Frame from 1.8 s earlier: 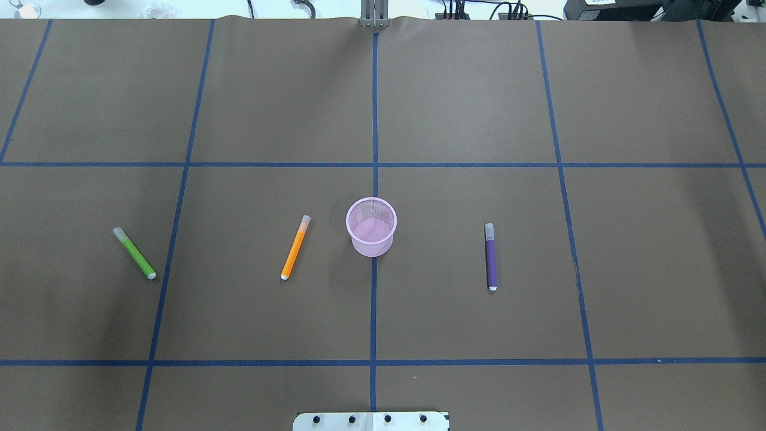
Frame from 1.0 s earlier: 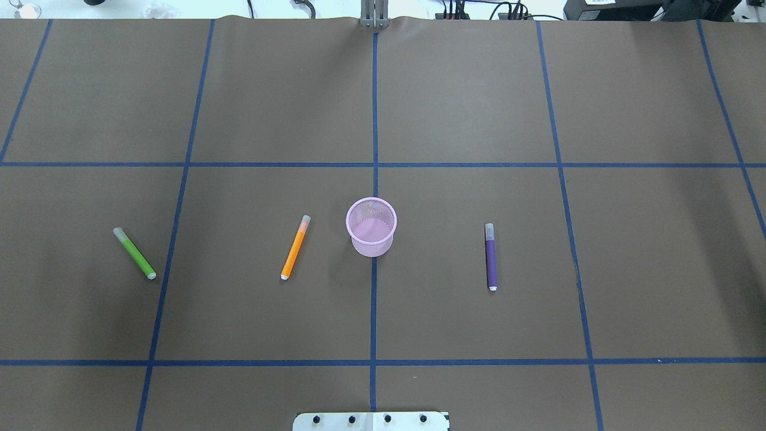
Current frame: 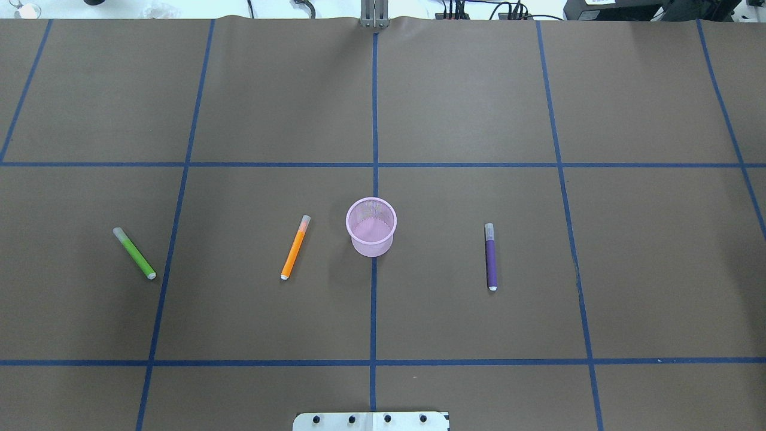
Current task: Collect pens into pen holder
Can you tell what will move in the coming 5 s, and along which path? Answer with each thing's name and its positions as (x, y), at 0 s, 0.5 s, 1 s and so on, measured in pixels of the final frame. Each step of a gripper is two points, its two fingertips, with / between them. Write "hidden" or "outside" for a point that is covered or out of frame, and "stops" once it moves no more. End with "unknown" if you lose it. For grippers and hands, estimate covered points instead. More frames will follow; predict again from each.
yellow pen: hidden hidden hidden hidden hidden hidden hidden hidden hidden (695, 131) (583, 101)
robot's right gripper: outside outside outside outside outside outside outside outside (754, 176)/(762, 175) (687, 110)/(694, 108) (571, 77)/(578, 74)

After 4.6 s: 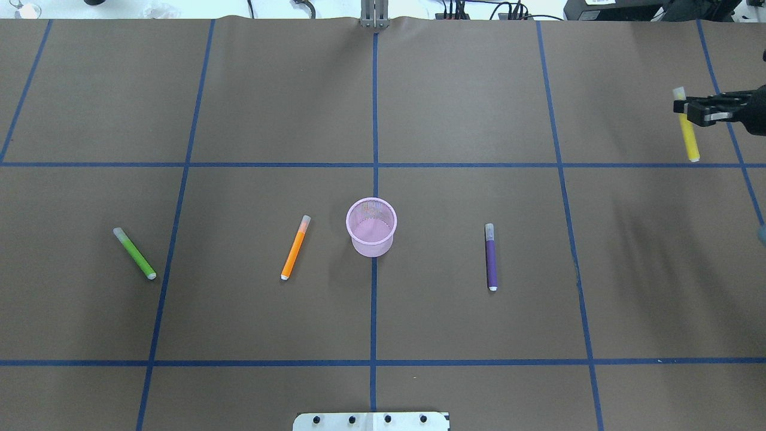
yellow pen: (687, 125) (570, 99) (469, 116) (400, 152) (379, 187) (376, 196) (370, 213) (375, 220) stops
robot's left gripper: outside outside outside outside outside outside outside outside outside outside/(9, 153) (39, 214)/(80, 201)
robot's right gripper: (676, 105)/(683, 103) (557, 75)/(564, 73) (450, 94)/(457, 91) (378, 133)/(387, 130) (370, 170)/(379, 167) (366, 177)/(376, 175) (357, 180)/(369, 177) (341, 173)/(389, 162) (378, 136)/(425, 128) (468, 100)/(517, 100) (576, 80)/(625, 85)

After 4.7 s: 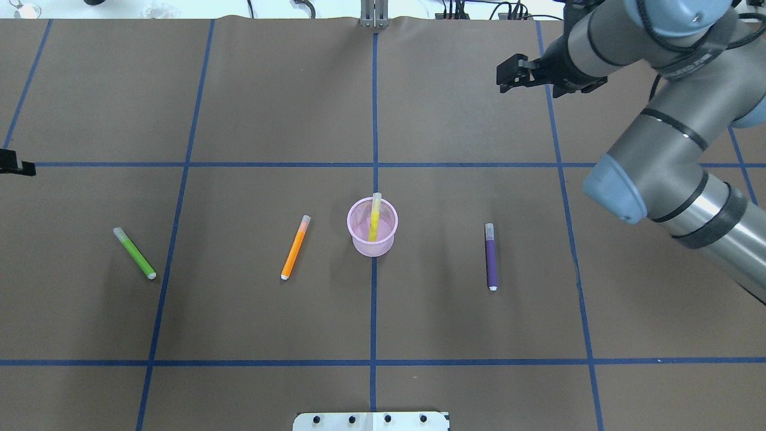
green pen: (134, 254) (134, 254) (134, 254) (134, 254) (134, 254) (134, 254) (134, 254) (134, 254) (133, 255) (136, 253) (173, 212)
robot's left gripper: outside/(34, 172) (56, 228)/(98, 214) (79, 234)/(121, 218) (110, 236)/(149, 221) (115, 239)/(145, 225) (113, 242)/(139, 230) (114, 245)/(138, 234) (117, 245)/(134, 238) (118, 245)/(132, 239) (127, 239)/(135, 236) (160, 191)/(168, 188)
robot's right gripper: (506, 88)/(555, 93) (619, 82)/(668, 82) (674, 106)/(723, 101) (679, 110)/(728, 105) (679, 110)/(729, 106) (680, 110)/(729, 106) (680, 110)/(730, 106) (681, 111)/(731, 107) (681, 112)/(731, 107) stops

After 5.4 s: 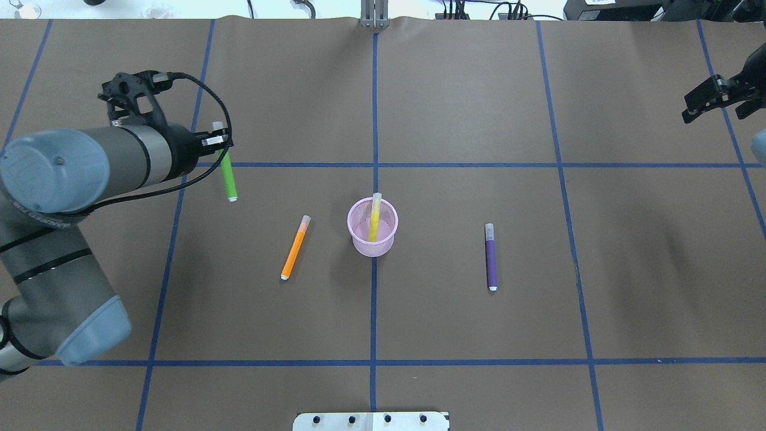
green pen: (225, 162) (305, 164) (356, 165) (374, 172) (378, 187) (380, 206) (377, 220) stops
robot's left gripper: (218, 143)/(226, 141) (305, 139)/(314, 139) (362, 138)/(371, 140) (376, 150)/(385, 153) (378, 164)/(387, 167) (380, 174)/(392, 178) (365, 170)/(411, 182) (321, 168)/(366, 181) (205, 164)/(249, 173) (98, 159)/(144, 172) (59, 147)/(107, 164)
robot's right gripper: (687, 119)/(736, 115) (688, 118)/(738, 114) (688, 113)/(738, 109) (688, 110)/(738, 106) (688, 109)/(738, 105) (683, 101)/(733, 96) (668, 78)/(717, 75) (623, 82)/(668, 74) (573, 109)/(620, 106) (520, 156)/(567, 158) (482, 205)/(529, 208)

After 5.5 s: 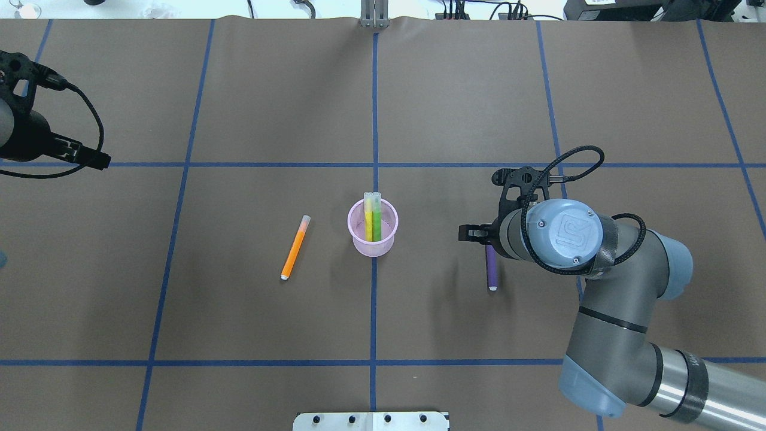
purple pen: (491, 256) (491, 256) (491, 256) (489, 246) (486, 234) (483, 220) (459, 177) (423, 169) (399, 187) (394, 199) (378, 219)
robot's left gripper: (58, 144)/(106, 161) (59, 141)/(107, 159) (60, 139)/(108, 157) (61, 139)/(108, 156) (60, 139)/(108, 156) (61, 140)/(108, 158) (65, 144)/(112, 161) (68, 146)/(115, 161) (74, 145)/(120, 160) stops
robot's right gripper: (473, 235)/(515, 237) (474, 245)/(518, 243) (470, 243)/(508, 241) (481, 242)/(496, 241) (486, 238)/(493, 238) (476, 205)/(485, 205) (456, 159)/(464, 159) (423, 150)/(432, 152) (400, 169)/(410, 170) (397, 182)/(406, 183) (383, 181)/(407, 185)

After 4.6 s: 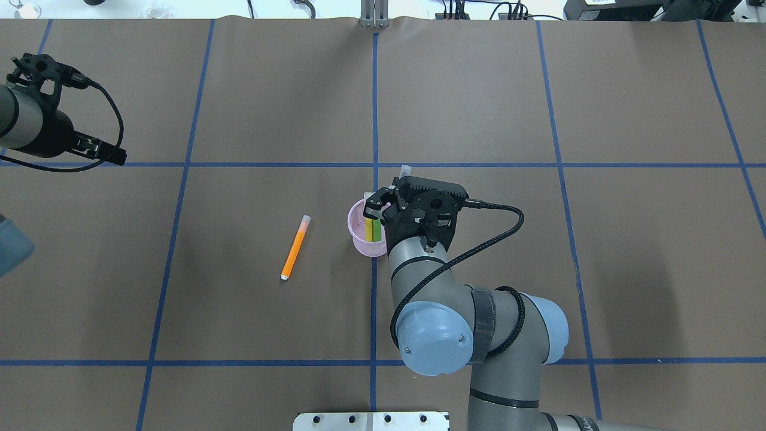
purple pen: (394, 200) (378, 219) stops
robot's left gripper: (76, 144)/(122, 159) (76, 143)/(122, 158) (135, 150)/(178, 166) (216, 183)/(257, 196) (253, 202)/(293, 215) (265, 219)/(301, 232) (276, 233)/(304, 243) (278, 236)/(306, 246) (286, 242)/(309, 250) (290, 245)/(307, 251) (297, 237)/(305, 240)
robot's right gripper: (397, 182)/(406, 183) (379, 181)/(409, 186) (380, 170)/(427, 180) (448, 142)/(496, 148) (490, 130)/(538, 131) (514, 123)/(561, 120) (520, 122)/(567, 119) stops

